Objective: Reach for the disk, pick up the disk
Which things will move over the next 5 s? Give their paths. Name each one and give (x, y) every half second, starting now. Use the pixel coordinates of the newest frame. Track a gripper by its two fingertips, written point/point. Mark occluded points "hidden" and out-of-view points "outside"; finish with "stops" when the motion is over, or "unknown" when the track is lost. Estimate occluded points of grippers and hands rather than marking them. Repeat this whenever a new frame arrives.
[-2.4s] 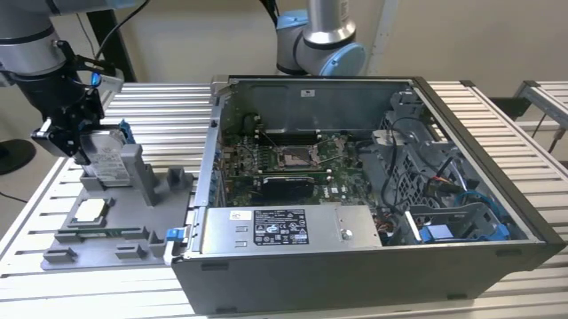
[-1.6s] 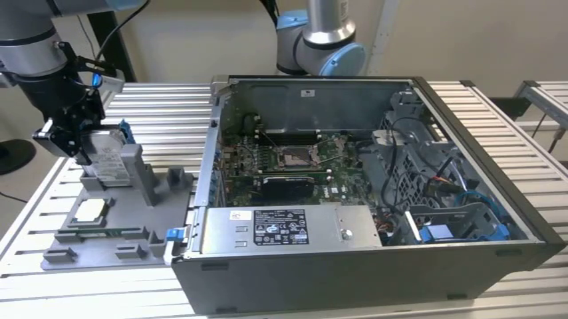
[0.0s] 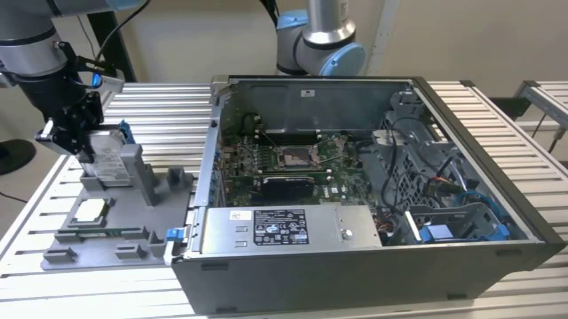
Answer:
hard disk in blue caddy: (112, 158) (111, 158) (111, 159) (111, 159) (111, 159) (111, 159) (110, 157) (108, 152) (106, 148) (105, 146) (103, 143)
gripper: (97, 155)/(97, 155) (97, 155)/(97, 155) (97, 155)/(97, 155) (97, 155)/(97, 155) (97, 155)/(97, 155) (97, 155)/(97, 155) (96, 154)/(96, 154) (93, 149)/(93, 149) (91, 146)/(91, 146) (90, 144)/(90, 144) (88, 141)/(88, 141)

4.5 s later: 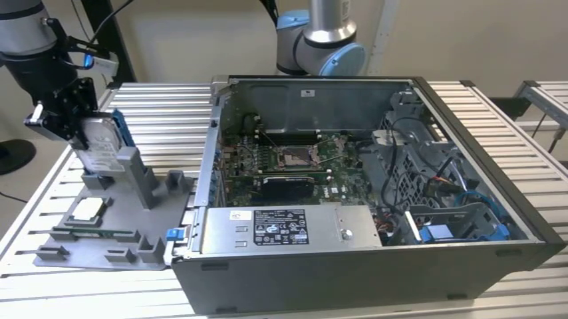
hard disk in blue caddy: (105, 146) (103, 143) (102, 139) (99, 135) (98, 130) (96, 124) (94, 119) (91, 115) (89, 110) (88, 105) (86, 101)
gripper: (90, 144)/(90, 144) (88, 141)/(88, 141) (86, 137)/(86, 137) (84, 133)/(84, 133) (81, 128)/(81, 128) (78, 123)/(78, 123) (75, 117)/(75, 117) (72, 112)/(72, 112) (69, 108)/(69, 108) (66, 103)/(66, 103) (64, 99)/(64, 99)

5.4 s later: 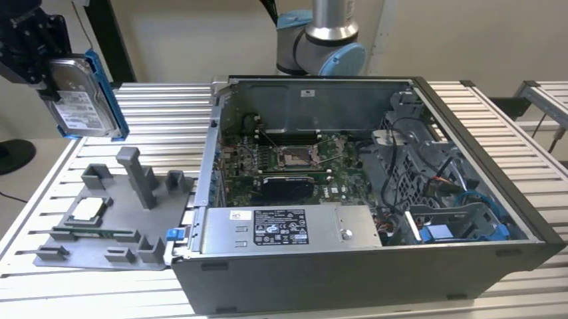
hard disk in blue caddy: (84, 97) (82, 92) (80, 87) (78, 82) (75, 77) (72, 70) (68, 62) (64, 54) (61, 48) (58, 43) (58, 40)
gripper: (62, 96)/(62, 96) (59, 90)/(59, 90) (56, 85)/(56, 85) (53, 80)/(53, 80) (50, 76)/(50, 76) (46, 69)/(46, 69) (41, 61)/(41, 61) (36, 51)/(36, 51) (31, 43)/(31, 43) (27, 37)/(27, 37) (28, 36)/(28, 36)

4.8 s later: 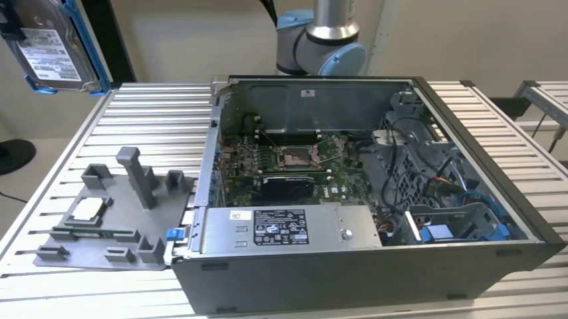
hard disk in blue caddy: (57, 40) (60, 40) (63, 40) (66, 40) (69, 40) (74, 40) (81, 40) (87, 40) (94, 40) (102, 40) (111, 40)
gripper: (27, 36)/(27, 36) (28, 36)/(28, 36) (29, 36)/(29, 36) (33, 36)/(33, 36) (39, 36)/(39, 36) (46, 36)/(46, 36) (53, 36)/(53, 36) (61, 36)/(61, 36) (69, 35)/(69, 35) (77, 35)/(77, 35) (86, 35)/(86, 35)

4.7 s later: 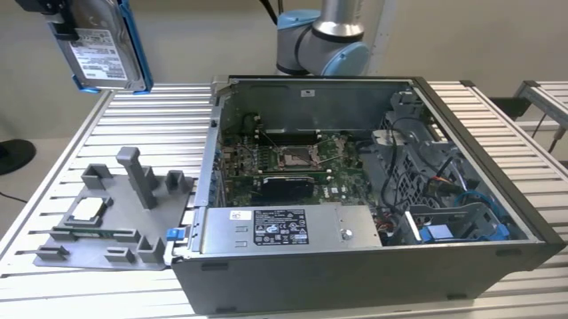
hard disk in blue caddy: (106, 40) (114, 40) (121, 40) (129, 40) (137, 40) (146, 40) (154, 40) (163, 40) (171, 40) (180, 40) (189, 40)
gripper: (81, 35)/(81, 35) (89, 35)/(89, 35) (98, 35)/(98, 35) (106, 35)/(106, 35) (115, 35)/(115, 35) (125, 35)/(125, 35) (135, 34)/(135, 34) (145, 34)/(145, 34) (154, 34)/(154, 34) (165, 34)/(165, 34) (175, 34)/(175, 34)

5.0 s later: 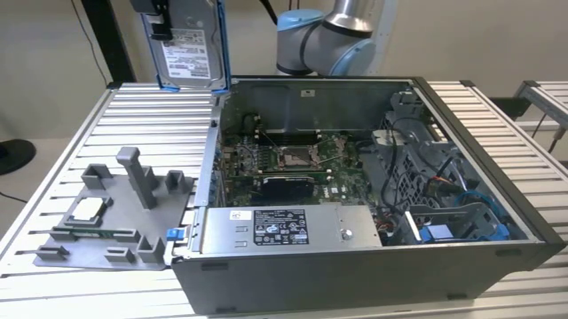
hard disk in blue caddy: (189, 40) (200, 40) (210, 40) (221, 40) (231, 40) (242, 40) (252, 40) (262, 40) (272, 40) (283, 40) (293, 40)
gripper: (175, 34)/(175, 34) (186, 34)/(186, 34) (197, 34)/(197, 34) (209, 34)/(209, 34) (220, 33)/(220, 33) (231, 33)/(231, 33) (242, 33)/(242, 33) (253, 33)/(253, 33) (263, 33)/(263, 33) (273, 33)/(273, 33) (284, 33)/(284, 33)

